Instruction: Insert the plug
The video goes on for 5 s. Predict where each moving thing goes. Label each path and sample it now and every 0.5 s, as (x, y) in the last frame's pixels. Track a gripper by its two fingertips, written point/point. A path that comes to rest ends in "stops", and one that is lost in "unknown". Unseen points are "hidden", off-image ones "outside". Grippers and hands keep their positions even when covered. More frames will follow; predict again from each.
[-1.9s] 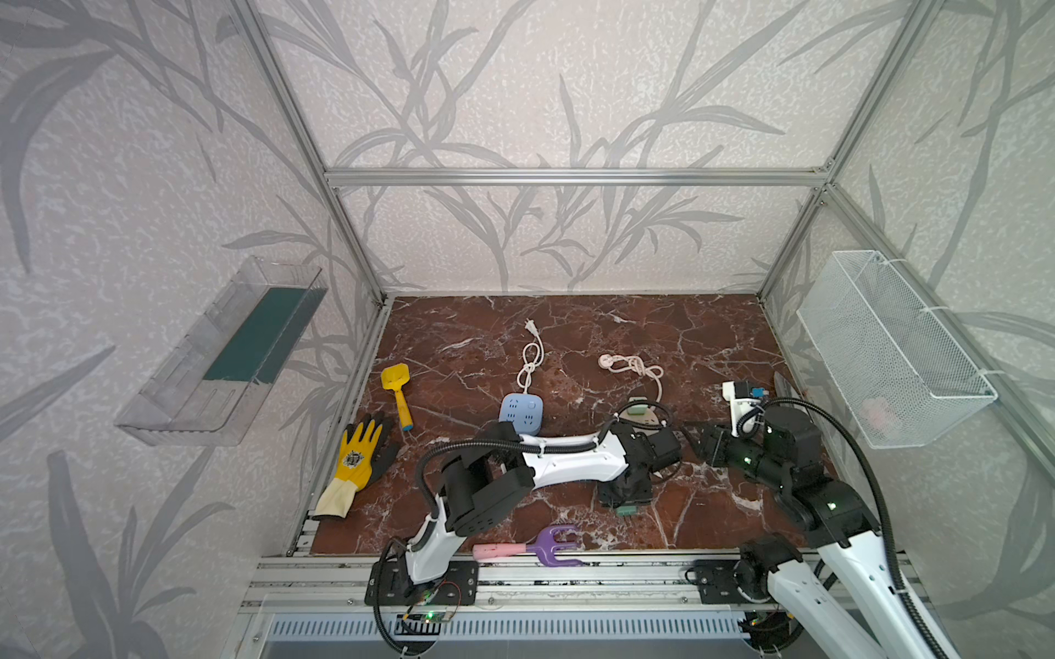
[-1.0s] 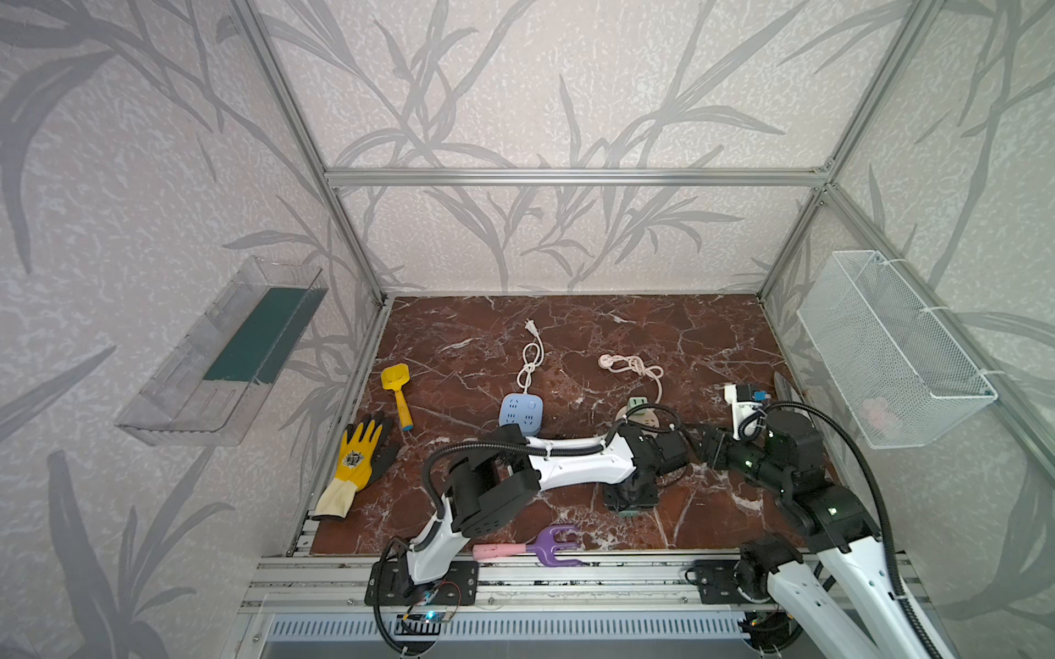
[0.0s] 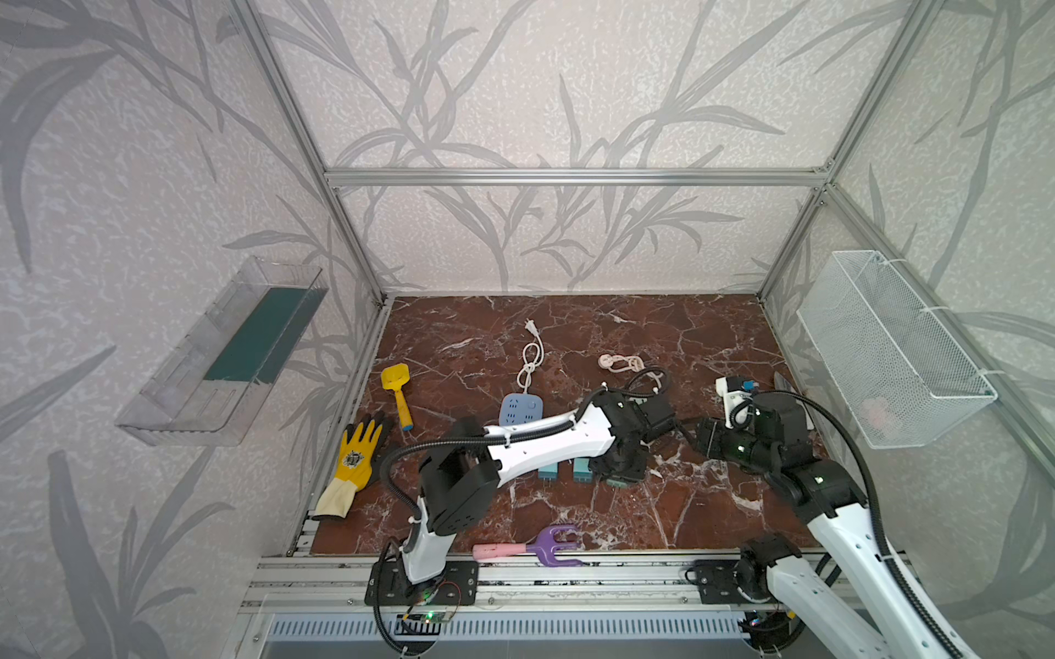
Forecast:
green plug adapter: (620, 479) (635, 405) (636, 407) (636, 407) (636, 409) (635, 410) (635, 410) (630, 415) (630, 418) (658, 404) (662, 407)
robot's left gripper: (612, 474)/(628, 478) (602, 420)/(616, 429) (611, 413)/(623, 425) (617, 418)/(628, 430) (619, 420)/(630, 432) (621, 420)/(632, 432) (621, 420)/(632, 432) (615, 414)/(631, 430) (556, 372)/(596, 393) (542, 369)/(583, 377) (545, 375)/(583, 376)
robot's right gripper: (678, 423)/(692, 426) (663, 399)/(676, 402) (643, 401)/(652, 406) (631, 412)/(639, 415) (626, 415)/(633, 418) (623, 416)/(630, 418) (622, 418)/(628, 420) (620, 417)/(625, 419) (630, 409)/(637, 412) (656, 398)/(665, 400) (661, 404)/(670, 405)

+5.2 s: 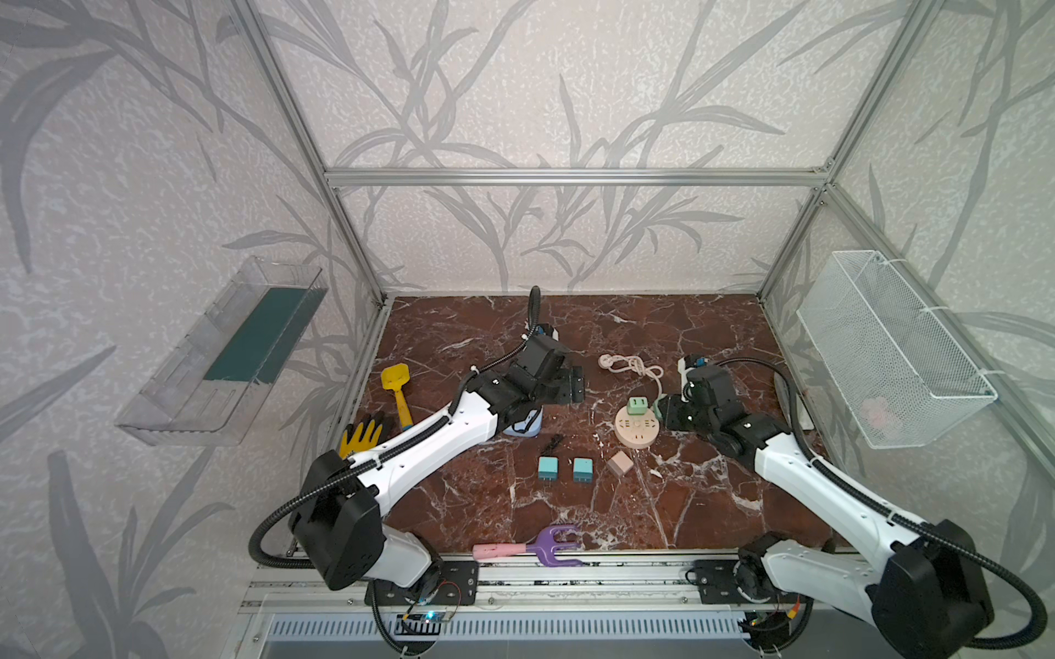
round pink power strip: (636, 427) (636, 427) (636, 427) (636, 427) (636, 427) (636, 428) (636, 428) (636, 425) (631, 417) (624, 405) (623, 405)
green plug adapter: (638, 405) (638, 405) (638, 405) (638, 405) (638, 406) (638, 407) (636, 407) (636, 404) (631, 396) (625, 384) (625, 382)
robot's left gripper: (546, 380)/(584, 380) (556, 392)/(591, 391) (561, 393)/(595, 392) (562, 392)/(596, 391) (560, 395)/(593, 393) (560, 395)/(593, 393) (560, 395)/(592, 394) (560, 397)/(592, 396) (555, 400)/(587, 399) stops
robot's right gripper: (659, 404)/(669, 405) (656, 409)/(666, 410) (653, 412)/(663, 413) (651, 411)/(661, 412) (650, 411)/(659, 412) (649, 415)/(659, 416) (648, 416)/(657, 417) (646, 416)/(656, 417) (642, 413)/(652, 414) (631, 403)/(641, 404) (630, 404)/(640, 405)

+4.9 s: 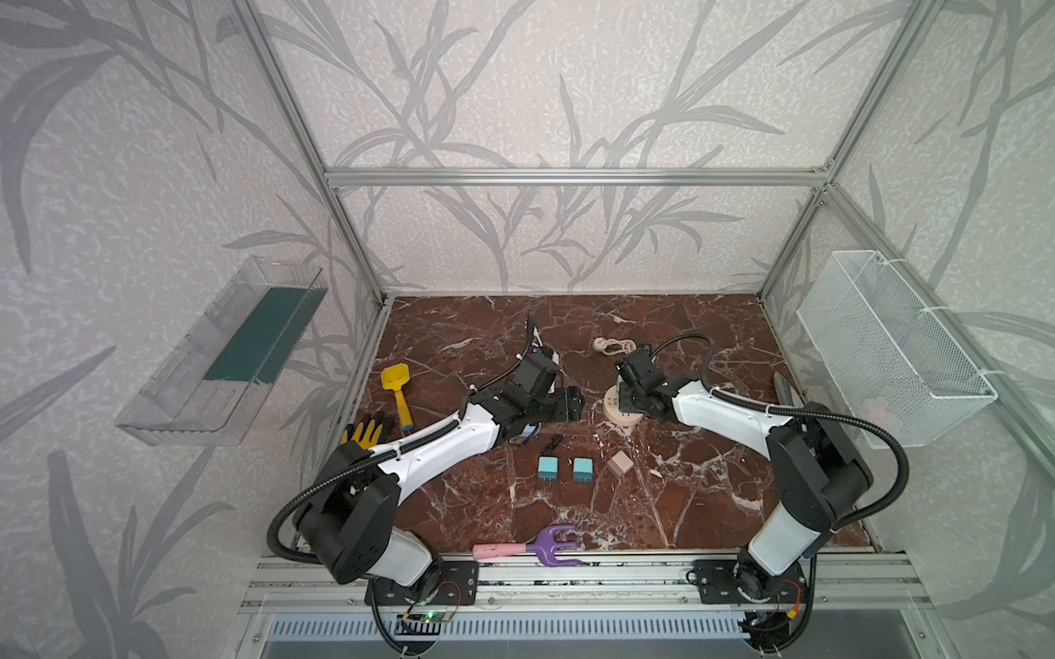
robot's left gripper: (552, 402)/(583, 401) (552, 404)/(583, 403) (550, 405)/(581, 405) (551, 399)/(582, 400) (551, 406)/(581, 408) (583, 443)/(611, 456) (594, 455)/(619, 472) (596, 449)/(620, 469) (602, 453)/(624, 473) (606, 459)/(626, 478) (610, 460)/(629, 477)
robot's right gripper: (630, 404)/(640, 405) (632, 403)/(641, 404) (637, 410)/(647, 410) (641, 427)/(658, 427) (642, 422)/(660, 423) (641, 431)/(658, 432) (644, 435)/(659, 438) (653, 440)/(668, 444) stops

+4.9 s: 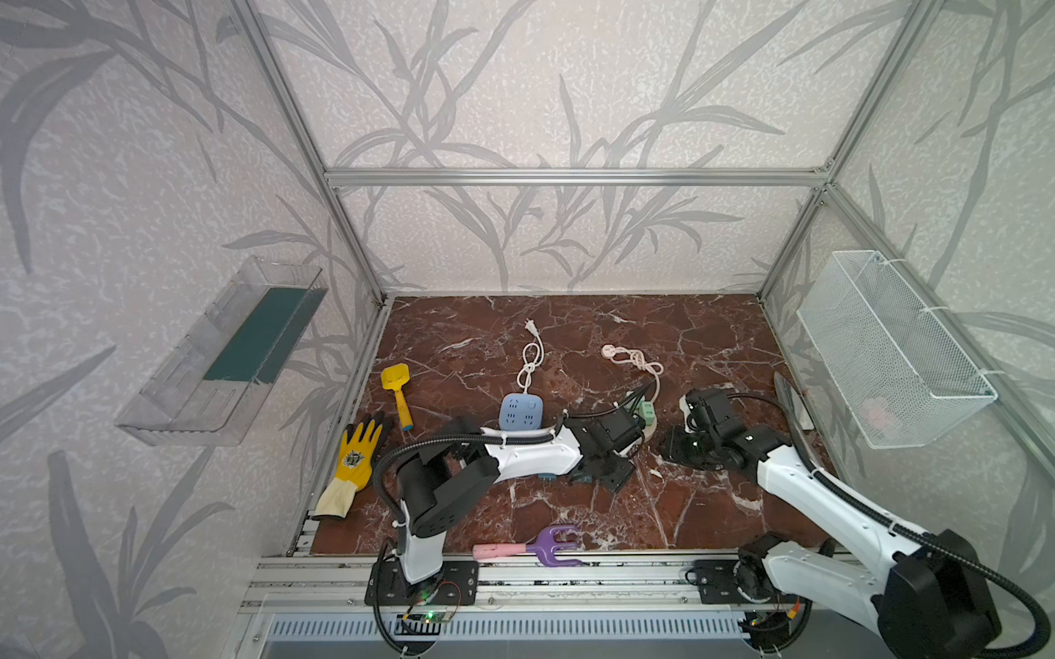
robot's right gripper: (657, 447)/(672, 451) (658, 449)/(673, 453) (660, 449)/(674, 453) (660, 448)/(674, 453) (659, 449)/(673, 454) (656, 451)/(669, 455) (652, 468)/(661, 474) (644, 457)/(656, 466) (630, 447)/(640, 456) (625, 440)/(631, 449) (629, 449)/(636, 456)

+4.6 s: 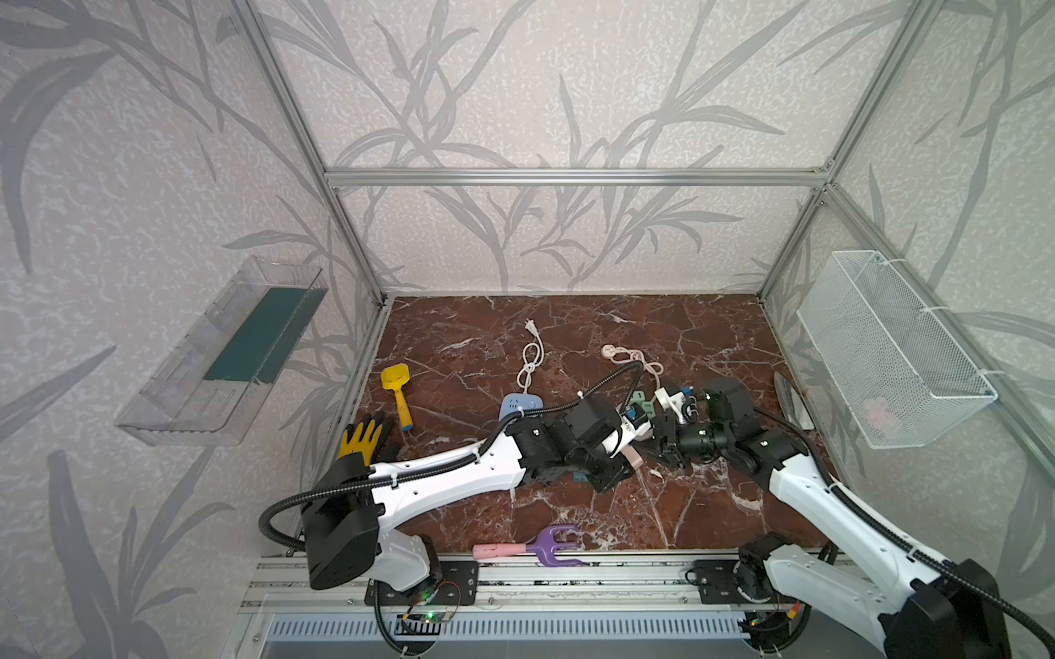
pink plug adapter: (631, 456) (633, 458) (634, 459) (635, 459) hidden hidden (636, 409) (630, 406) hidden hidden hidden
robot's left gripper: (623, 461)/(633, 474) (625, 461)/(635, 475) (626, 461)/(636, 474) (627, 459)/(637, 473) (625, 456)/(638, 473) (605, 422)/(637, 453) (551, 385)/(591, 397) (552, 379)/(589, 387) (559, 380)/(596, 389) stops
robot's right gripper: (625, 440)/(632, 449) (630, 451)/(636, 458) (630, 454)/(636, 461) (629, 455)/(634, 461) (629, 455)/(633, 459) (630, 444)/(635, 449) (633, 417)/(639, 421) (627, 399)/(637, 401) (627, 404)/(637, 405) stops

